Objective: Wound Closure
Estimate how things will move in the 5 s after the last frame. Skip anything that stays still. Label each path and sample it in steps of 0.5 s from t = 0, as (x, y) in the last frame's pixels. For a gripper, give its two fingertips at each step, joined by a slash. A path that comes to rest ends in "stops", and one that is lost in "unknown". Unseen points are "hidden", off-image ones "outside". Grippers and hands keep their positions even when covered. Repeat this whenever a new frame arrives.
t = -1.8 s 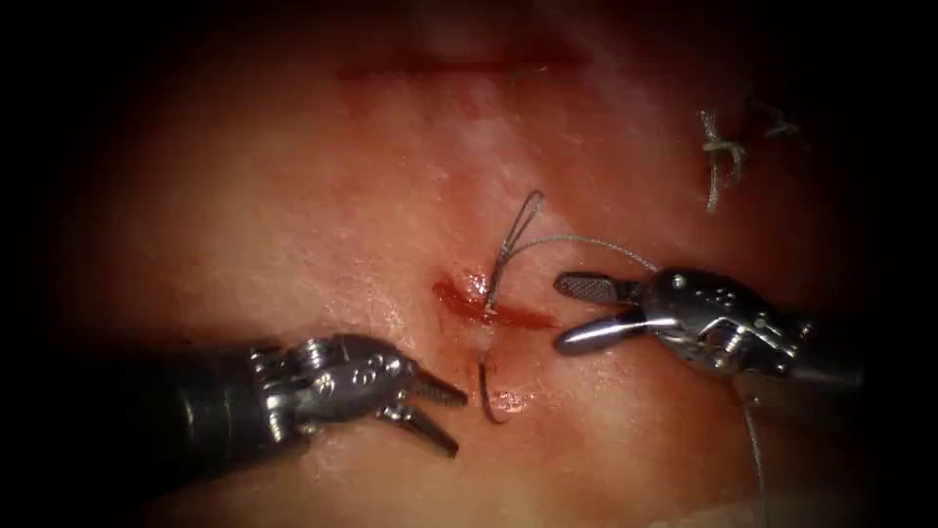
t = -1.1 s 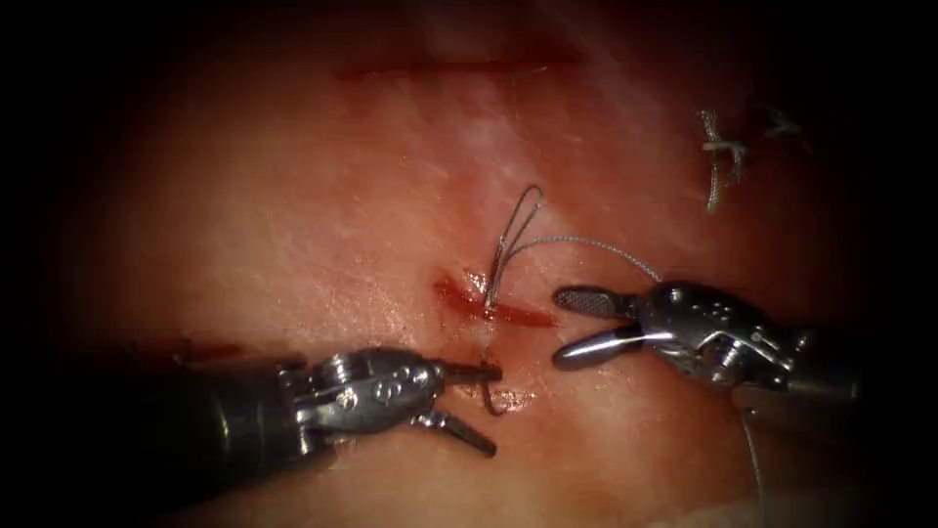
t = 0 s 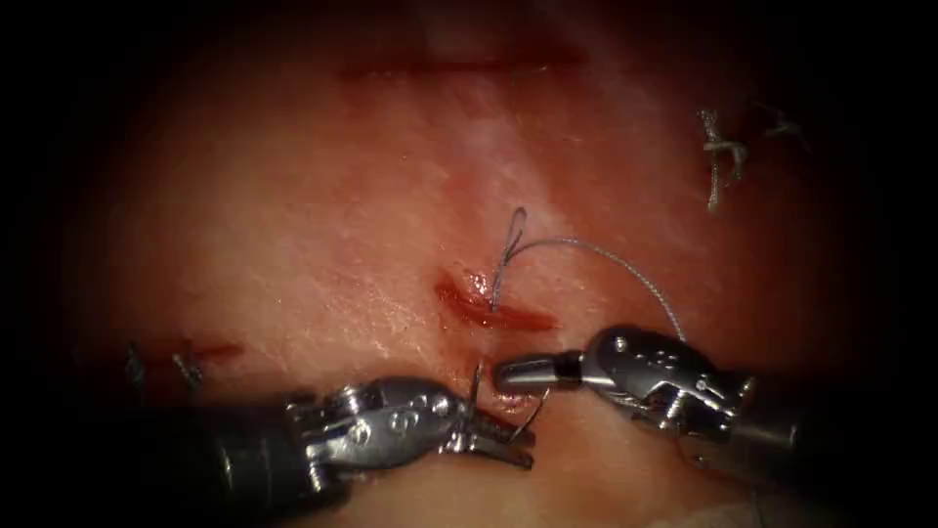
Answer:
curved suture needle: (495, 414) (484, 452) (457, 319) (431, 219) (410, 249) (389, 278) (335, 268) (286, 246) (279, 244) (273, 242) (298, 270)
braided suture thread: (616, 315) (616, 327) (589, 310) (565, 292) (544, 271) (524, 250) (485, 235) (452, 226) (446, 222) (441, 218) (458, 251)
left gripper: (533, 439)/(531, 463) (525, 488)/(519, 519) (499, 359)/(493, 392) (475, 261)/(468, 296) (454, 291)/(449, 325) (433, 321)/(430, 354) (373, 310)/(370, 342) (318, 287)/(315, 318) (311, 286)/(308, 317) (303, 285)/(300, 316) (330, 314)/(327, 345)
right gripper: (494, 371)/(495, 383) (487, 353)/(488, 367) (484, 355)/(486, 367) (484, 362)/(485, 374) (493, 391)/(494, 403) (502, 420)/(502, 433) (501, 439)/(495, 486) (489, 432)/(479, 503) (473, 398)/(467, 442) (458, 363)/(455, 380) (484, 446)/(483, 460)

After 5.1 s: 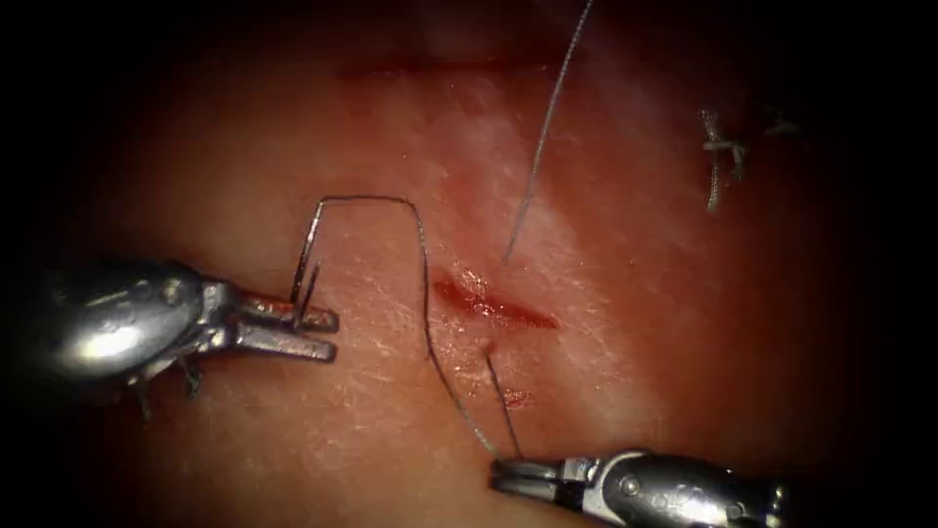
curved suture needle: (305, 277) (303, 277) (269, 253) (249, 240) (250, 243) (251, 246) (247, 236) (237, 209) (255, 221) (232, 270) (232, 271)
braided suture thread: (463, 260) (463, 295) (427, 284) (406, 277) (408, 273) (411, 275) (407, 284) (399, 278) (405, 228) (393, 224) (393, 224)
left gripper: (337, 321)/(334, 352) (336, 320)/(333, 352) (300, 296)/(297, 327) (278, 284)/(276, 315) (280, 289)/(277, 319) (281, 291)/(278, 322) (275, 280)/(272, 310) (263, 250)/(260, 278) (226, 206)/(221, 258) (145, 158)/(162, 214) (220, 101)/(245, 169)
right gripper: (491, 468)/(491, 483) outside outside (509, 392)/(494, 477) (470, 377)/(457, 433) (444, 419)/(442, 437) (452, 435)/(448, 468) (483, 419)/(474, 493) (498, 411)/(486, 502) (494, 414)/(483, 504) (487, 421)/(475, 510)

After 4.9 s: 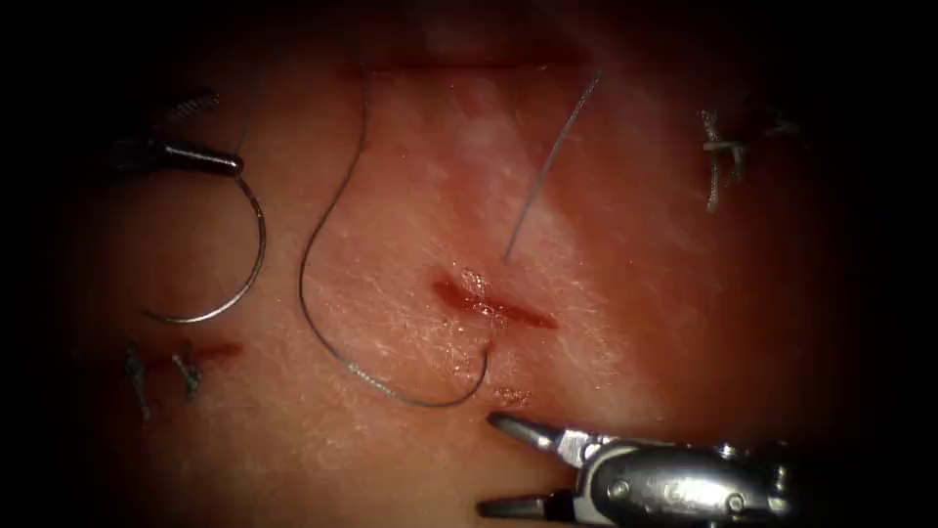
curved suture needle: (232, 271) (232, 271) (209, 257) (195, 255) (193, 261) (214, 270) (231, 238) (249, 262) (251, 304) (241, 324) (228, 333)
braided suture thread: (393, 224) (393, 224) (390, 229) (389, 231) (395, 230) (419, 221) (426, 218) (433, 239) (441, 253) (464, 266) (437, 313)
left gripper: (218, 100)/(240, 167) (227, 107)/(262, 176) (258, 125)/(270, 152) (265, 128)/(268, 139) (267, 121)/(270, 134) (311, 110)/(314, 128) (330, 94)/(332, 112) (352, 144)/(354, 160) (362, 200)/(365, 217) (364, 247)/(366, 263) (352, 272)/(354, 289)
right gripper: (488, 419)/(476, 509) (481, 425)/(471, 516) (472, 434)/(461, 524) (500, 426)/(488, 518) (536, 395)/(525, 478) (510, 317)/(504, 337) (340, 296)/(337, 313) (276, 308)/(274, 326) (292, 284)/(288, 303) (370, 231)/(358, 259) (419, 188)/(382, 261)

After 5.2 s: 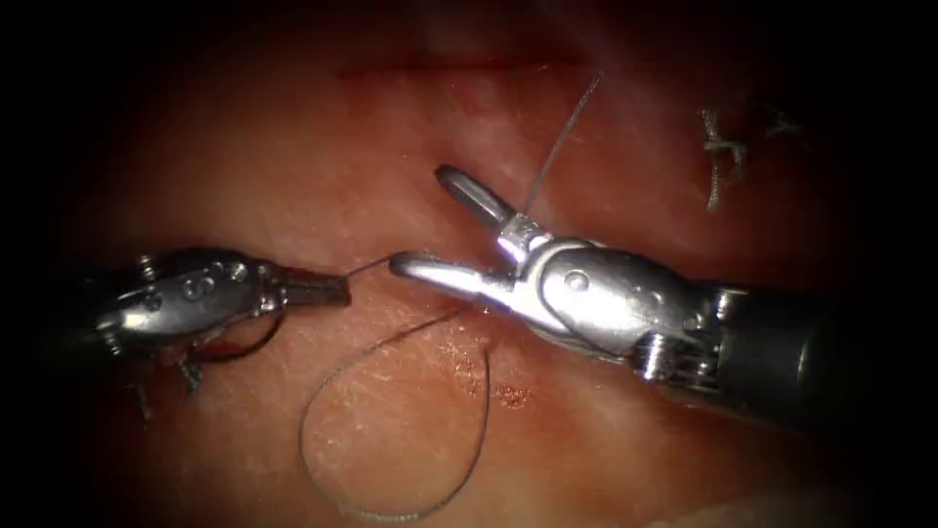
curved suture needle: (223, 336) (199, 304) (220, 257) (244, 268) (269, 316) (264, 380) (242, 427) (210, 412) (205, 329) (217, 296) (232, 269)
braided suture thread: (427, 331) (425, 301) (454, 254) (449, 271) (453, 282) (457, 292) (473, 297) (524, 276) (522, 260) (521, 252) (522, 246)
left gripper: (347, 282)/(349, 299) (312, 213)/(314, 234) (355, 139)/(358, 161) (369, 167)/(372, 187) (382, 227)/(383, 246) (386, 305)/(387, 324) (365, 354)/(365, 377) (354, 329)/(354, 356) (360, 230)/(360, 258) (366, 204)/(367, 229) (375, 182)/(376, 204)
right gripper: (438, 172)/(391, 263) (474, 168)/(433, 245) (390, 211)/(363, 261) (375, 209)/(348, 262) (385, 193)/(355, 247) (406, 163)/(359, 249) (430, 159)/(382, 248) (429, 179)/(386, 263) (413, 194)/(373, 280) (421, 191)/(390, 277) (435, 187)/(411, 274)

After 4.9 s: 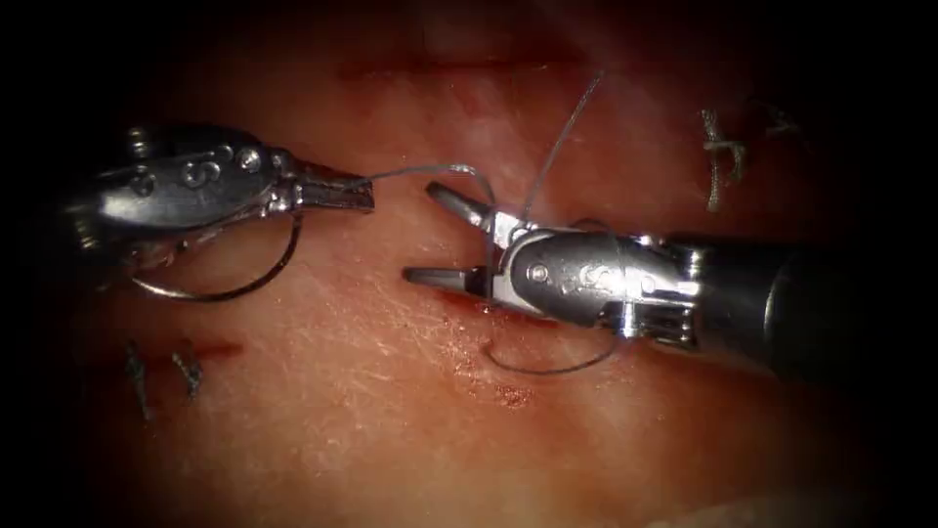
curved suture needle: (227, 270) (249, 265) (298, 211) (320, 262) (332, 342) (332, 390) (312, 391) (314, 381) (317, 373) (309, 377) (293, 368)
braided suture thread: (520, 246) (530, 243) (532, 231) (534, 243) (538, 262) (538, 266) (535, 250) (539, 235) (528, 224) (519, 223) (513, 227)
left gripper: (371, 183)/(372, 205) (390, 178)/(392, 200) (436, 132)/(438, 150) (452, 194)/(453, 211) (458, 286)/(458, 303) (454, 340)/(454, 357) (435, 337)/(435, 354) (437, 324)/(437, 343) (438, 315)/(438, 333) (431, 320)/(429, 339) (415, 309)/(413, 329)
right gripper: (428, 188)/(403, 274) (466, 185)/(442, 272) (458, 208)/(438, 298) (470, 208)/(442, 298) (491, 201)/(450, 289) (516, 188)/(466, 266) (551, 167)/(495, 224) (582, 136)/(522, 179) (567, 107)/(507, 147) (533, 106)/(504, 125) (519, 141)/(507, 150)

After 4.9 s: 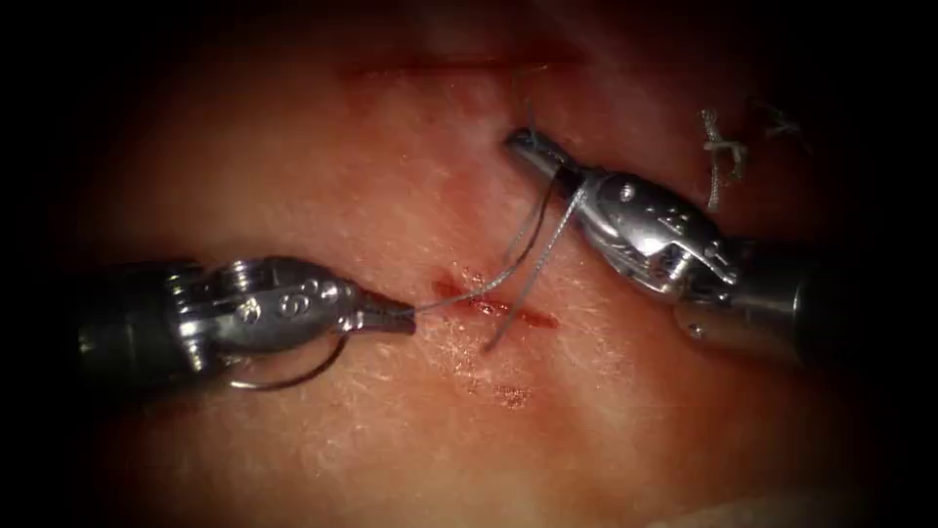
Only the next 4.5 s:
braided suture thread: (513, 227) (516, 224) (518, 220) (514, 232) (508, 242) (505, 243) (504, 254) (504, 263) (506, 272) (507, 276)
right gripper: (520, 131)/(509, 139) (511, 207)/(500, 218) (502, 284)/(492, 296) (490, 348)/(480, 361) (474, 401)/(464, 414) (453, 439)/(442, 454) (433, 465)/(423, 479) (435, 493)/(419, 511) (447, 497)/(426, 526) (457, 484)/(435, 526)

